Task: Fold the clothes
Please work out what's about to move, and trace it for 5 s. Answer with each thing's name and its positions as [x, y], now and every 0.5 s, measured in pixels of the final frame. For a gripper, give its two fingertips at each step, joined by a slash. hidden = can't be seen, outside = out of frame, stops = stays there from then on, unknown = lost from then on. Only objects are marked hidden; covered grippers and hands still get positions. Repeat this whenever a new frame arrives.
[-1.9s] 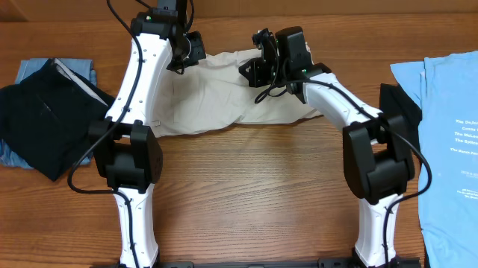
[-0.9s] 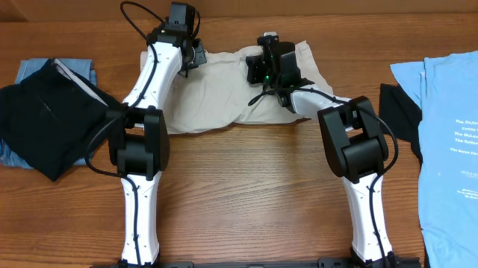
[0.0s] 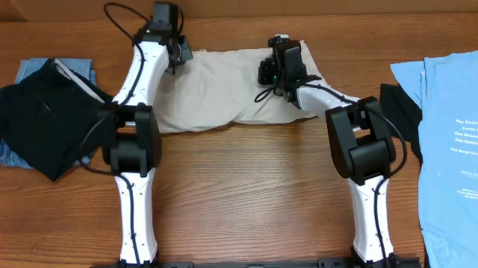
robot's left gripper: [176, 57]/[177, 57] [172, 76]/[173, 76] [176, 98]/[176, 98] [127, 83]/[137, 79] [125, 85]/[136, 80] [124, 86]/[137, 79] [124, 86]/[137, 80] [127, 85]/[140, 80] [127, 85]/[140, 79] [129, 84]/[143, 78] [136, 81]/[148, 76]
robot's right gripper: [264, 63]/[264, 63] [321, 73]/[321, 73] [315, 100]/[315, 100] [258, 88]/[258, 88] [243, 120]/[243, 120] [225, 116]/[225, 116] [216, 82]/[216, 82] [223, 96]/[223, 96] [231, 78]/[231, 78] [221, 57]/[221, 57] [222, 68]/[223, 68]

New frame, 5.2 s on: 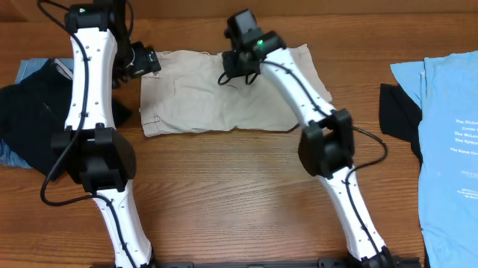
beige shorts: [233, 90] [233, 90] [233, 90] [235, 89] [236, 88] [242, 84] [219, 98] [214, 98] [209, 98] [212, 99] [219, 103]
robot's left gripper: [122, 87]/[154, 74] [143, 116]/[173, 102] [147, 118]/[175, 105] [164, 111]/[166, 110] [162, 104]/[164, 103] [170, 79]/[172, 79] [162, 71]/[165, 71] [150, 70]/[153, 70] [142, 73]/[145, 73] [150, 73]/[153, 73] [170, 74]/[173, 74]
robot's right gripper: [233, 68]/[234, 68] [238, 92]/[239, 92] [237, 98]/[238, 98] [237, 98]/[238, 98] [237, 99]/[238, 98] [229, 96]/[230, 96] [189, 109]/[190, 108] [245, 82]/[245, 82] [208, 103]/[208, 103] [203, 100]/[203, 100] [191, 114]/[191, 114]

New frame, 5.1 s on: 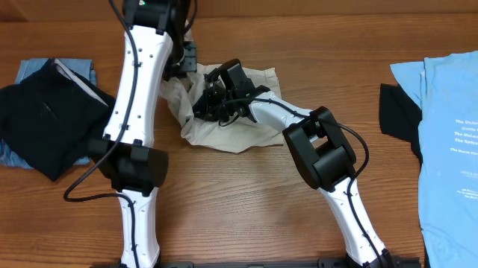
beige shorts: [221, 103] [225, 106] [228, 107] [243, 111] [251, 113] [231, 109] [209, 105] [208, 106] [220, 113] [223, 114] [226, 113]
robot's left gripper: [176, 75]/[179, 75] [190, 91]/[193, 91] [192, 89]/[194, 90] [208, 91]/[210, 91] [223, 94]/[226, 95] [173, 85]/[176, 85] [150, 75]/[153, 75] [155, 75]/[158, 75] [186, 83]/[189, 84] [226, 105]/[229, 106] [202, 71]/[232, 72]
robot's right gripper: [190, 114]/[190, 114] [194, 113]/[195, 113] [255, 90]/[255, 90] [269, 91]/[269, 91] [268, 92]/[268, 92] [207, 106]/[207, 106] [170, 117]/[170, 117] [255, 97]/[255, 97] [258, 101]/[258, 101] [258, 101]/[258, 101] [268, 98]/[278, 98]

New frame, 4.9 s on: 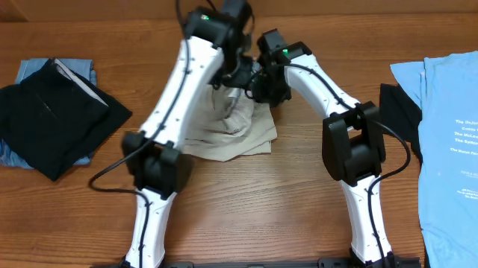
beige shorts: [226, 113] [225, 113] [225, 114] [225, 114] [228, 113] [231, 112] [235, 112] stops
robot's left gripper: [221, 82]/[251, 86] [194, 77]/[194, 77] [200, 86]/[200, 86] [204, 91]/[204, 91] [209, 84]/[217, 84] [205, 90]/[205, 90] [208, 116]/[208, 116] [204, 87]/[206, 87] [198, 93]/[198, 93] [205, 111]/[205, 111] [214, 147]/[214, 147]
robot's right gripper: [258, 100]/[266, 100] [267, 86]/[267, 86] [229, 121]/[229, 121] [259, 136]/[259, 136] [269, 130]/[269, 130] [249, 83]/[249, 83] [249, 72]/[249, 72] [273, 119]/[274, 119] [281, 130]/[283, 130] stops

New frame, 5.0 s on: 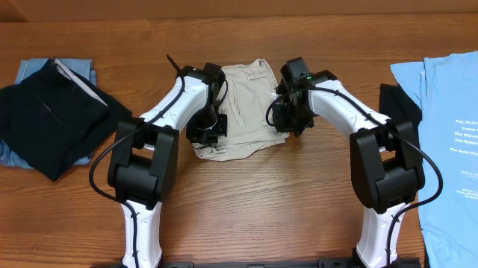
beige shorts: [236, 111] [237, 111] [237, 111] [240, 112] [240, 112] [238, 117] [235, 128] [234, 133] [233, 135] [237, 122] [238, 117]
robot's left gripper: [214, 147]/[214, 147] [202, 124]/[236, 121] [202, 124]/[236, 121] [202, 124]/[236, 121] [209, 111]/[239, 108] [271, 113]/[271, 113] [245, 154]/[246, 154] [190, 135]/[190, 135] [176, 163]/[176, 163] [179, 120]/[183, 119] [176, 85]/[176, 84]
robot's right gripper: [281, 130]/[284, 130] [281, 130]/[285, 130] [281, 130]/[287, 130] [275, 119]/[303, 118] [334, 89]/[365, 100] [335, 83]/[366, 94] stops

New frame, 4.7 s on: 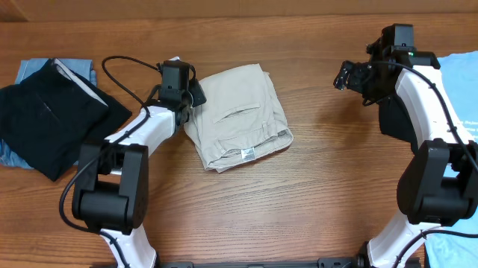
beige shorts: [238, 117] [238, 117] [256, 116] [264, 116] [262, 121] [253, 123] [241, 119] [241, 119] [241, 119] [245, 118] [235, 113]
robot's left gripper: [190, 90]/[195, 89] [181, 100]/[181, 100] [228, 86]/[229, 86] [273, 99]/[274, 99] [287, 140]/[289, 141] [239, 152]/[241, 152] [223, 123]/[227, 123] [189, 125]/[222, 120] [190, 130]/[222, 124] [204, 130]/[224, 124] [211, 125]/[214, 125]

